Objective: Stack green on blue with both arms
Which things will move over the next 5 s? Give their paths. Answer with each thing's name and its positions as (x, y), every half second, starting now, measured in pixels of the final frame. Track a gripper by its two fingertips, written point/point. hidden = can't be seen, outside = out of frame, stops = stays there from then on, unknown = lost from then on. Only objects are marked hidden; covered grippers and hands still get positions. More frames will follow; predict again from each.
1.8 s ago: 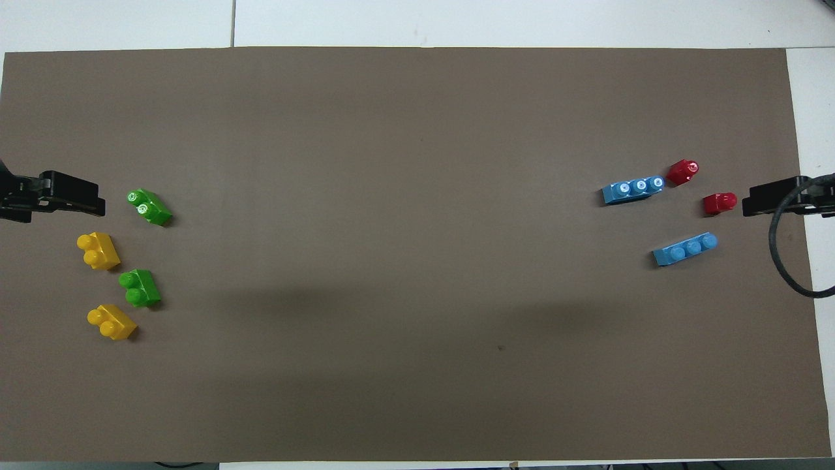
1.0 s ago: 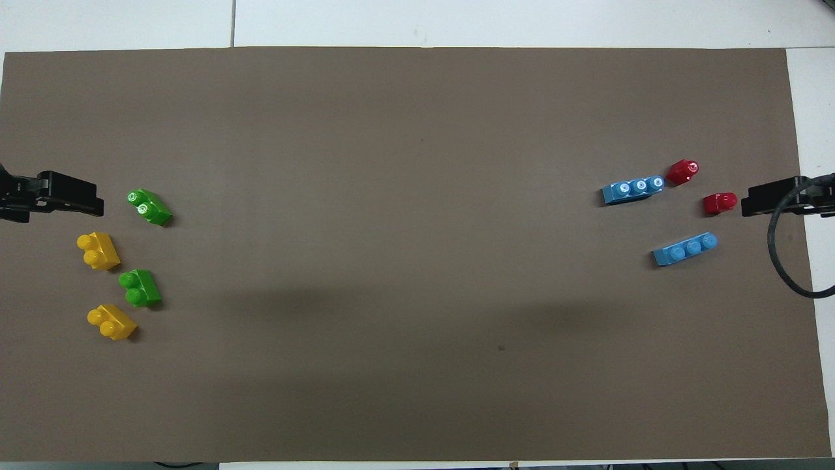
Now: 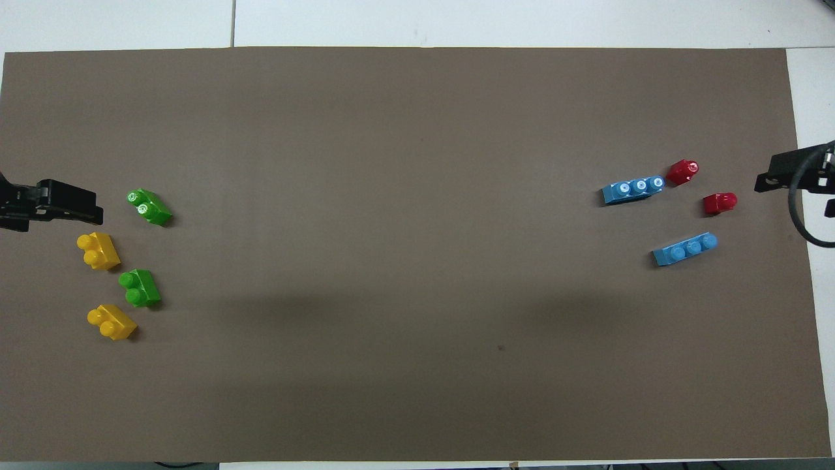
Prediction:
robot's left gripper: (94, 215)/(24, 222) (107, 225)/(42, 245) (119, 227)/(67, 262) (138, 216)/(96, 249) (154, 207)/(118, 241) (157, 195)/(123, 228) (160, 191)/(127, 224) (151, 186)/(117, 218) (154, 186)/(121, 218) (155, 187)/(126, 217) (153, 192)/(132, 213)
robot's right gripper: (825, 207)/(760, 183) (763, 208)/(726, 156) (720, 194)/(693, 142) (701, 197)/(683, 146) (688, 205)/(671, 158) (678, 203)/(662, 158) (667, 204)/(653, 158) (656, 204)/(645, 160) stops

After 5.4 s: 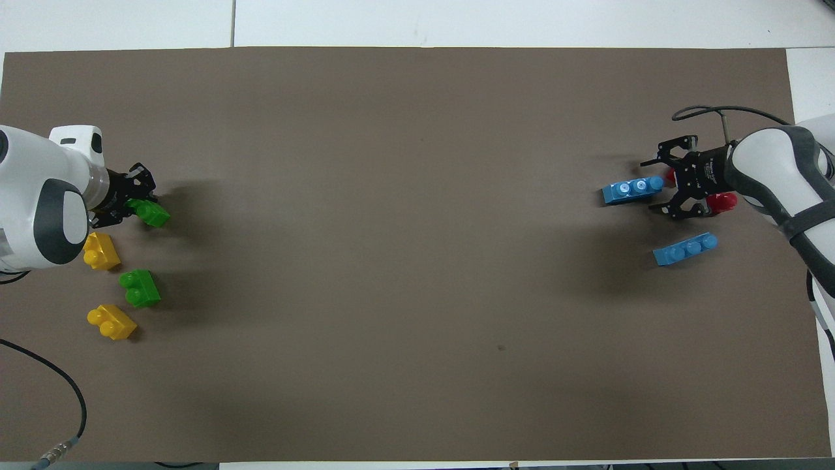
green brick: (149, 211) (149, 208) (157, 198) (164, 200) (186, 199) (227, 201) (281, 211) (355, 226) (392, 239) (404, 246) (408, 247)
long blue brick: (633, 191) (633, 191) (629, 190) (563, 169) (505, 170) (460, 198) (433, 222) (416, 241) (412, 247) stops
robot's left gripper: (150, 197)/(138, 209) (150, 193)/(139, 205) (159, 184)/(146, 197) (163, 186)/(153, 203) (180, 187)/(176, 207) (217, 191)/(217, 212) (262, 199)/(262, 220) (349, 217)/(349, 236) (386, 230)/(386, 248) (393, 236)/(393, 253) (398, 238)/(398, 255)
robot's right gripper: (651, 204)/(644, 165) (647, 198)/(641, 173) (642, 191)/(636, 175) (576, 172)/(572, 156) (520, 179)/(518, 160) (476, 208)/(476, 191) (453, 233)/(454, 217) (431, 249)/(431, 233) (429, 254)/(429, 238) (434, 254)/(434, 238) (436, 255)/(435, 238)

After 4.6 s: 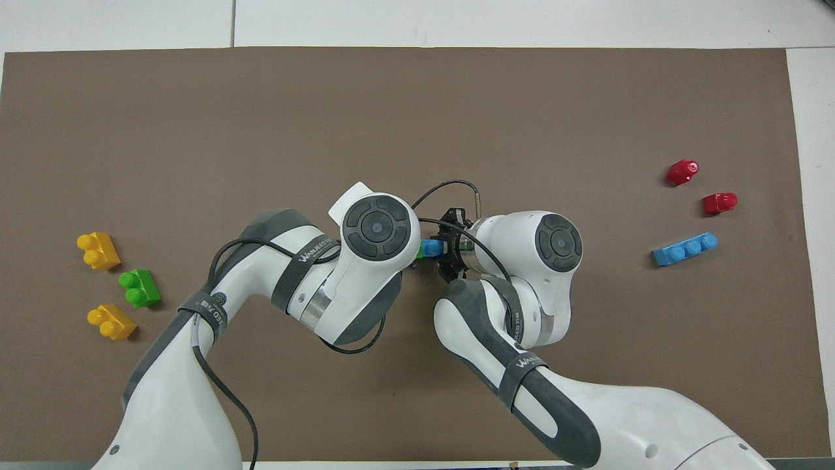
robot's left gripper: (395, 239)/(395, 256) (398, 238)/(398, 255) (399, 237)/(400, 254) (396, 234)/(397, 257) (370, 205)/(372, 254) (327, 188)/(329, 239) (284, 179)/(280, 232) (220, 165)/(204, 218) (142, 166)/(105, 213) (116, 187)/(55, 212) (105, 213)/(36, 216)
robot's right gripper: (435, 255)/(435, 238) (436, 255)/(436, 238) (436, 255)/(436, 238) (437, 254)/(437, 238) (446, 264)/(447, 229) (450, 262)/(451, 226) (471, 255)/(469, 218) (530, 244)/(522, 204) (618, 232)/(588, 191) (697, 222)/(645, 203) (753, 231)/(695, 219)

